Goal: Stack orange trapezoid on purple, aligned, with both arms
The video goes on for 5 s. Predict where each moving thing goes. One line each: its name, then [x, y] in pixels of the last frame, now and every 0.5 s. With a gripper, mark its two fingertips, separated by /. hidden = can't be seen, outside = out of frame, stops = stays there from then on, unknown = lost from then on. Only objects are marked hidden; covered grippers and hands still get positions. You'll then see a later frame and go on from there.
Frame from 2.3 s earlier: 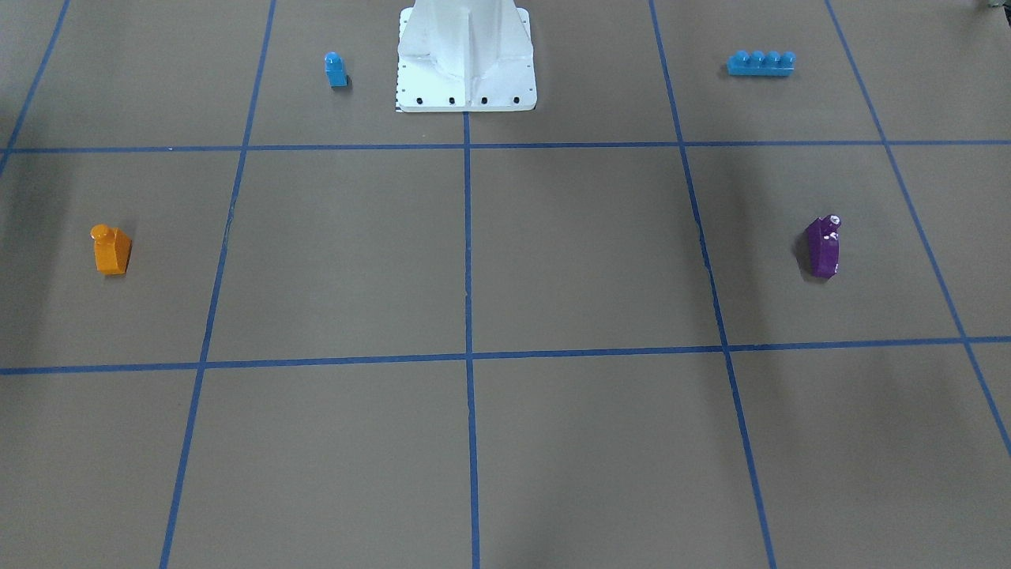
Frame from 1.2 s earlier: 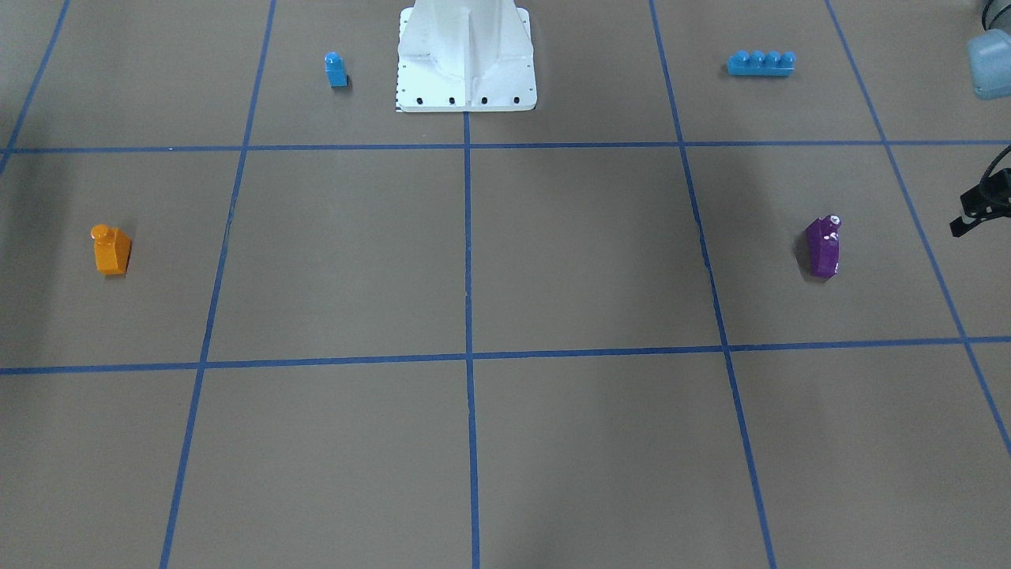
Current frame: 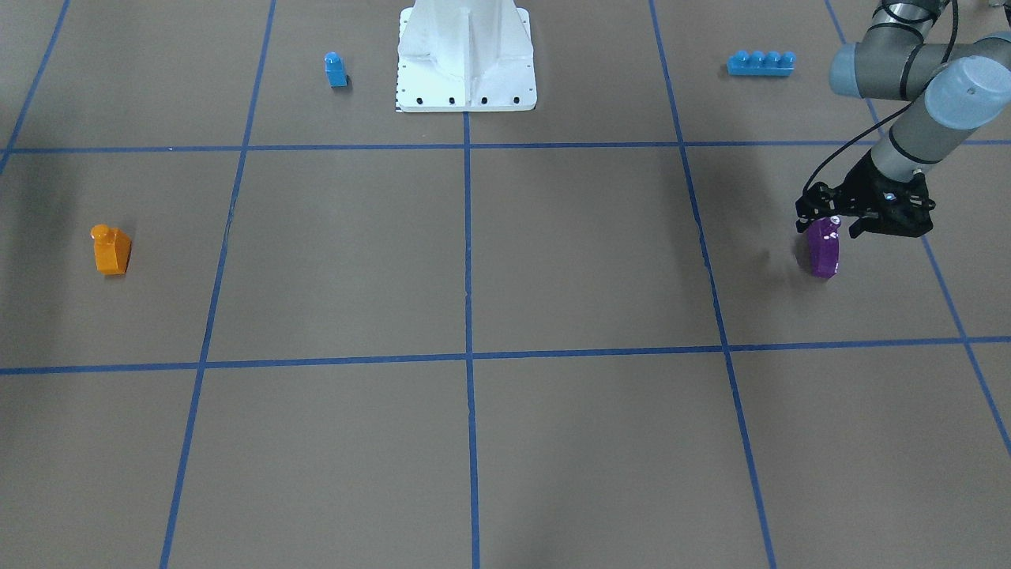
purple trapezoid block: [823, 247] [816, 247] [767, 258] [678, 279] [549, 295] [464, 305] [456, 307] stops
robot's left gripper: [848, 238]/[799, 232] [830, 244]/[806, 241] [797, 243]/[778, 239] [685, 272]/[664, 265] [537, 291]/[516, 282] [475, 300]/[456, 291] [478, 304]/[443, 289] [497, 320]/[442, 298] stops
robot's right gripper: outside outside outside outside outside outside [16, 268]/outside [116, 266]/[54, 270] [143, 250]/[85, 253] [141, 240]/[84, 243] [139, 245]/[99, 247]

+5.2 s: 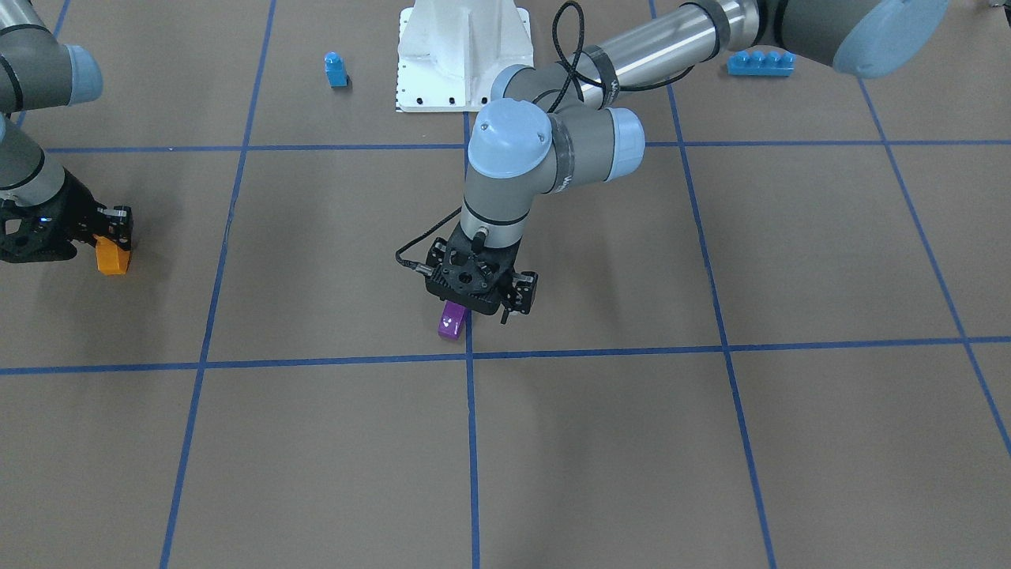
orange trapezoid block: [111, 250] [202, 252] [294, 255] [378, 259] [409, 267] [439, 276] [453, 281] stops
robot's left gripper: [501, 320]/[445, 298] [558, 319]/[502, 297] [703, 314]/[646, 291] [809, 310]/[749, 288] [840, 310]/[779, 287] stops
robot's right gripper: [133, 247]/[108, 249] [162, 255]/[141, 257] [249, 268]/[227, 268] [406, 255]/[385, 250] [465, 267]/[445, 259] [467, 277]/[447, 270] [469, 282]/[450, 275] [469, 289]/[449, 282] stops

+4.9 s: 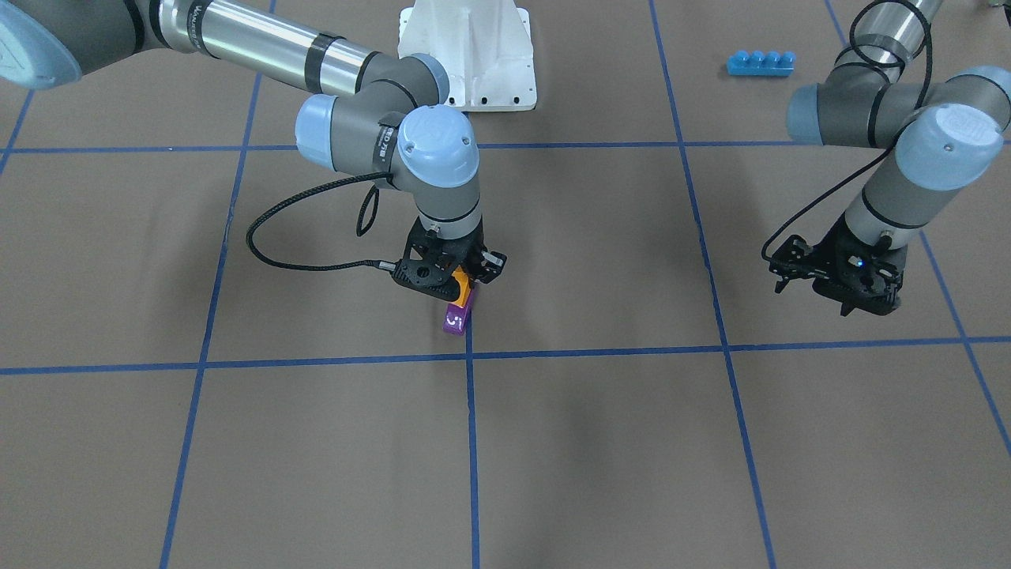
robot's left gripper: [840, 313]/[780, 291] [839, 315]/[779, 294] [840, 315]/[780, 294] [839, 316]/[779, 295] [838, 315]/[778, 294] [885, 317]/[822, 294] outside/[946, 273] outside outside outside outside
robot's right gripper: [475, 287]/[456, 281] [477, 285]/[458, 278] [479, 282]/[460, 276] [483, 285]/[455, 276] [491, 293]/[437, 276] [382, 314]/[318, 301] [130, 332]/[56, 332] outside outside outside outside

